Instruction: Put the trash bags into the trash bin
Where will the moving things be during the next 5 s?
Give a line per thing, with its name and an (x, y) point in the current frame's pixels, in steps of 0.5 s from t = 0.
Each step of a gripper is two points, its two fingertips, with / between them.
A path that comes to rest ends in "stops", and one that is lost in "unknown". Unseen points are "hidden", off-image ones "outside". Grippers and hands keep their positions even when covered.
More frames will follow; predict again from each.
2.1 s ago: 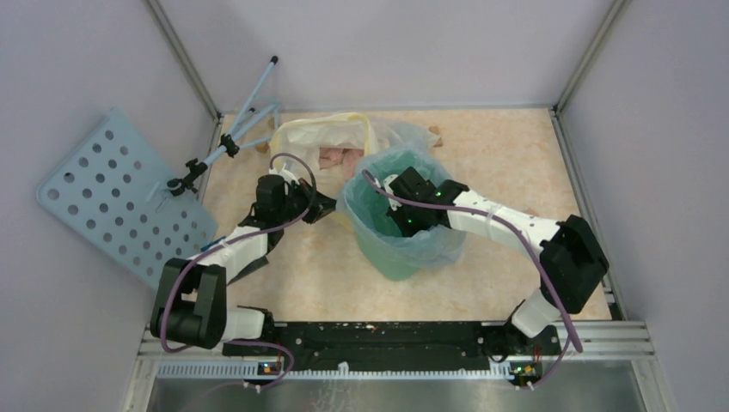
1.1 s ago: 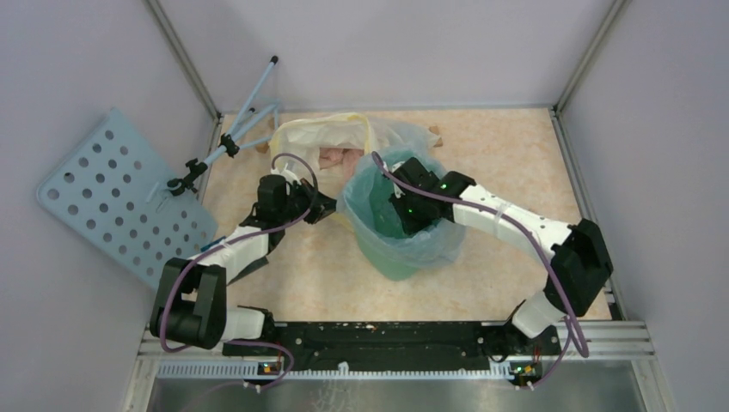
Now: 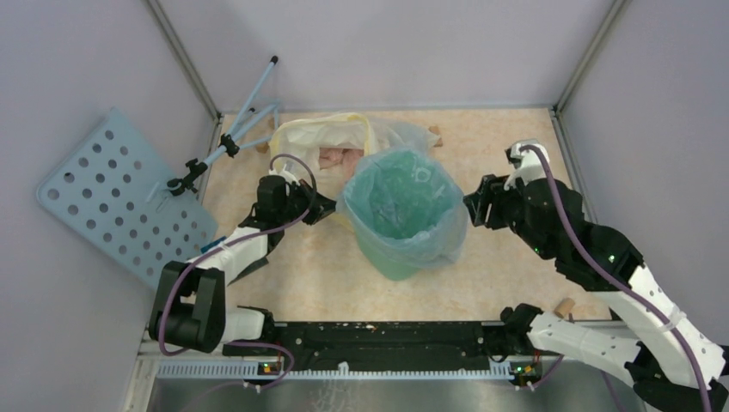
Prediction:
green trash bin with translucent liner: (402, 213) (402, 213) (402, 213) (402, 213) (402, 213) (402, 213) (402, 213) (402, 213) (419, 200) (455, 174) (458, 157)
robot's left gripper: (341, 205)/(341, 205) (341, 205)/(341, 205) (341, 204)/(341, 204) (345, 208)/(345, 208) (338, 210)/(342, 206) (310, 206)/(326, 193) (306, 208)/(325, 199) (298, 209)/(319, 201) (301, 209)/(322, 202) stops
robot's right gripper: (465, 196)/(485, 193) (479, 221)/(498, 220) (460, 231)/(481, 229) (457, 236)/(475, 237) (464, 221)/(487, 225) (467, 196)/(491, 195) (433, 185)/(456, 177) (426, 181)/(437, 176) (451, 176)/(451, 175) (502, 149)/(503, 149) (491, 136)/(492, 136)

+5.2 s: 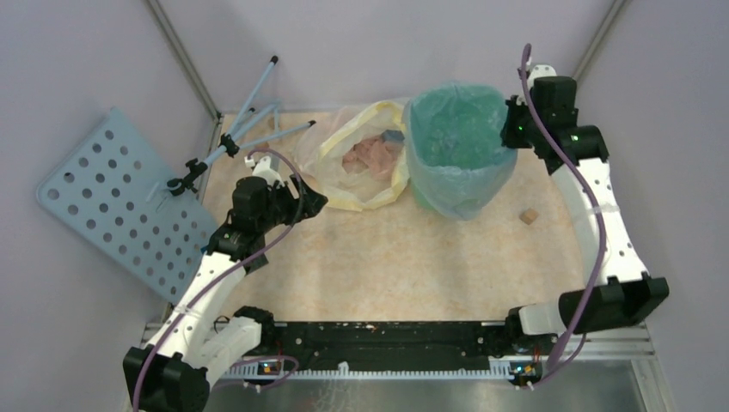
green trash bin with translucent liner: (459, 149) (501, 158) (493, 165) (493, 167) (494, 167) (492, 166) (481, 157) (476, 153) stops
robot's left gripper: (305, 205)/(326, 198) (307, 204)/(327, 198) (308, 204)/(328, 198) (305, 201)/(328, 196) (306, 200)/(330, 197) (306, 207)/(331, 208) (287, 195)/(316, 194) (272, 201)/(302, 201) (271, 199)/(301, 201) stops
robot's right gripper: (503, 133)/(503, 133) (548, 150)/(549, 150) (536, 153)/(548, 159) (549, 139)/(576, 155) (565, 199)/(584, 220) (514, 217)/(537, 230) (494, 203)/(519, 206) (487, 201)/(515, 202) stops

